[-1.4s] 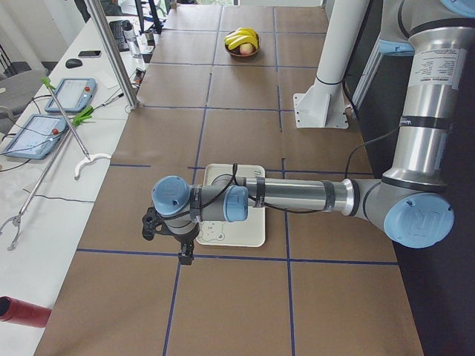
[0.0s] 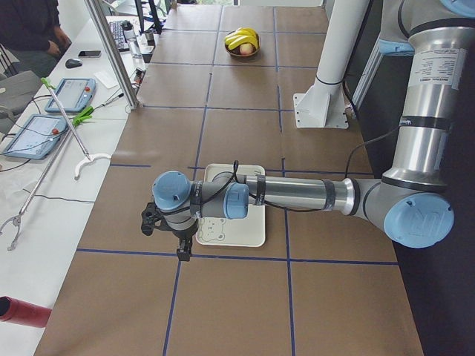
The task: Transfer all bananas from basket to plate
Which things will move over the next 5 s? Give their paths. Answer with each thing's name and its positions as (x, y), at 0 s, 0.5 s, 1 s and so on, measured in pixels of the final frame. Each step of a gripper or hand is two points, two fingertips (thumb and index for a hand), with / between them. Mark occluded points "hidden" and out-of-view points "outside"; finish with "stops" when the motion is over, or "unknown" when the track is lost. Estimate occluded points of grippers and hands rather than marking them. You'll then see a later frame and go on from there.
hand on the left: (58, 49)/(59, 55) (55, 57)/(56, 62) (52, 64)/(53, 69) (49, 70)/(50, 75) outside outside outside outside outside outside outside
robot's left gripper: (190, 255)/(194, 228) (189, 254)/(193, 227) (188, 251)/(193, 224) (187, 250)/(193, 223) (188, 251)/(194, 224) (189, 252)/(194, 225) (189, 252)/(194, 225) (189, 253)/(194, 226) (188, 252)/(194, 225) (188, 251)/(193, 224) (181, 238)/(187, 212)
robot's right gripper: outside (230, 9)/(231, 4) (235, 23)/(236, 19) (244, 30)/(243, 26) (249, 39)/(247, 34) (251, 40)/(249, 36) (251, 41)/(249, 36) (251, 41)/(249, 38) (251, 40)/(250, 38) (251, 35)/(250, 33) (244, 38)/(243, 36)

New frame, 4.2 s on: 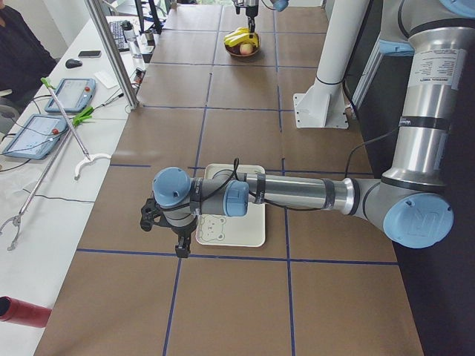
yellow banana: (243, 39) (242, 37) (235, 49) (226, 62) (230, 68) (235, 73) (238, 77) (239, 78) (240, 79) (240, 79) (238, 97)
robot's left gripper: (188, 252)/(193, 225) (186, 249)/(191, 222) (180, 219)/(186, 196) (186, 160)/(186, 139) (195, 125)/(190, 104) (210, 96)/(204, 77) (222, 83)/(217, 64) (230, 83)/(226, 65) (230, 81)/(228, 69) (229, 80)/(228, 73) (224, 88)/(223, 82)
robot's right gripper: (251, 39)/(250, 36) (250, 33)/(249, 31) (238, 45)/(238, 43) (235, 60)/(235, 59) (239, 71)/(239, 71) (244, 76)/(244, 76) (246, 77)/(246, 77) (247, 77)/(247, 78) (247, 78)/(247, 78) (248, 76)/(248, 76) (250, 69)/(249, 70)

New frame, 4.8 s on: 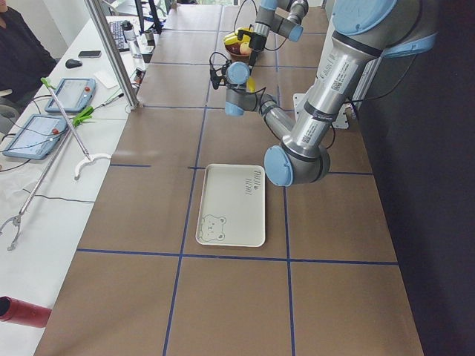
yellow banana: (240, 79) (234, 121) (228, 163) (226, 191) (228, 203) (230, 216) (232, 223) stops
hand on the left: outside outside outside outside outside outside (79, 16)/(83, 21) (84, 26)/(90, 29) (90, 36)/(97, 38) (94, 44)/(102, 45) (94, 46)/(101, 47)
hand on the right: outside outside outside outside outside outside (64, 34)/(68, 33) (75, 36)/(80, 35) (87, 38)/(93, 38) (95, 40)/(102, 40) (95, 41)/(102, 40)
robot's left gripper: (228, 82)/(227, 75) (219, 106)/(218, 101) (218, 163)/(217, 157) (216, 201)/(215, 194) (219, 215)/(218, 209) (224, 222)/(223, 215) (222, 213)/(220, 195) (211, 185)/(207, 165) (203, 167)/(198, 147) (202, 162)/(196, 142) (203, 162)/(197, 142)
robot's right gripper: (249, 73)/(249, 74) (250, 64)/(250, 66) (242, 58)/(243, 58) (233, 45)/(236, 45) (230, 41)/(234, 41) (229, 38)/(233, 38) (229, 34)/(232, 33) (236, 29)/(237, 26) (246, 22)/(245, 17) (245, 22)/(247, 20) (248, 29)/(251, 27)

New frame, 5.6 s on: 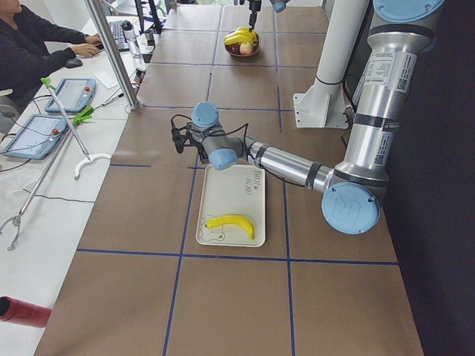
yellow banana: (242, 33) (241, 30) (241, 26) (235, 25) (222, 26) (221, 45) (222, 67) (224, 69) stops
hand on the left: (94, 48)/(100, 51) (94, 48)/(100, 52) (94, 49)/(100, 52) (94, 49)/(100, 53) (94, 50)/(100, 53) (91, 50)/(96, 54) (89, 50)/(91, 54) (91, 48)/(95, 52) (94, 47)/(99, 49) stops
robot's left gripper: (202, 160)/(197, 141) (202, 161)/(197, 141) (203, 161)/(197, 141) (202, 160)/(197, 140) (201, 153)/(196, 133) (201, 129)/(195, 110) (206, 106)/(199, 87) (216, 87)/(209, 69) (222, 79)/(216, 62) (220, 75)/(216, 63) (218, 73)/(216, 67)
robot's right gripper: (250, 32)/(252, 30) (250, 32)/(251, 31) (249, 28)/(250, 27) (247, 14)/(248, 15) (234, 19)/(234, 19) (223, 48)/(223, 48) (231, 70)/(231, 70) (237, 73)/(237, 73) (238, 73)/(238, 73) stops

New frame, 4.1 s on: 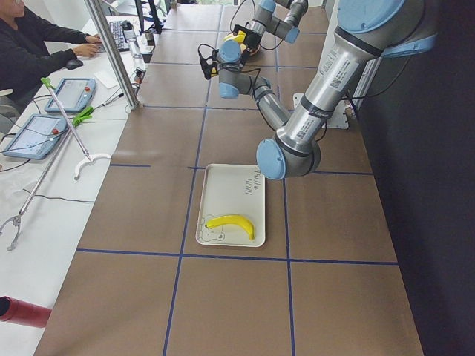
yellow banana: (227, 72) (227, 72) (227, 72) (223, 93) (216, 140) (222, 177) (226, 195) (226, 204) stops
robot's left gripper: (222, 78)/(216, 61) (220, 76)/(216, 63) (218, 74)/(216, 67) (214, 89)/(212, 83) (206, 139)/(204, 133) (217, 185)/(215, 179) (219, 202)/(217, 195) (217, 202)/(214, 186) (210, 180)/(206, 161) (208, 161)/(204, 142) (210, 156)/(206, 138)
robot's right gripper: (238, 72)/(238, 73) (239, 71)/(238, 72) (240, 68)/(240, 70) (247, 56)/(246, 58) (245, 41)/(245, 43) (241, 36)/(242, 37) (240, 37)/(241, 37) (239, 35)/(240, 34) (243, 27)/(242, 23) (247, 27)/(245, 21) (248, 30)/(246, 25)

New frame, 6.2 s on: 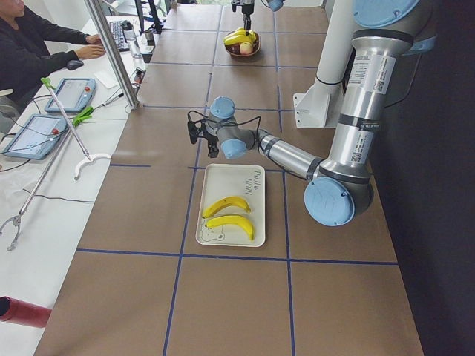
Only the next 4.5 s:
yellow banana: (240, 36) (240, 36) (240, 36) (240, 35) (238, 30) (235, 16) (226, 28) (224, 48) (233, 61) (242, 73)
robot's left gripper: (210, 155)/(206, 137) (210, 154)/(206, 137) (210, 154)/(206, 136) (210, 154)/(206, 136) (210, 154)/(206, 136) (210, 152)/(206, 134) (210, 144)/(206, 127) (211, 119)/(205, 102) (221, 93)/(215, 75) (233, 78)/(228, 60)
robot's right gripper: (247, 36)/(246, 30) (247, 35)/(246, 30) (247, 37)/(246, 31) (246, 38)/(244, 33) (244, 34)/(243, 31) (240, 14)/(240, 12) (227, 26)/(227, 26) (233, 59)/(234, 59) (248, 74)/(248, 74) (253, 78)/(253, 77)

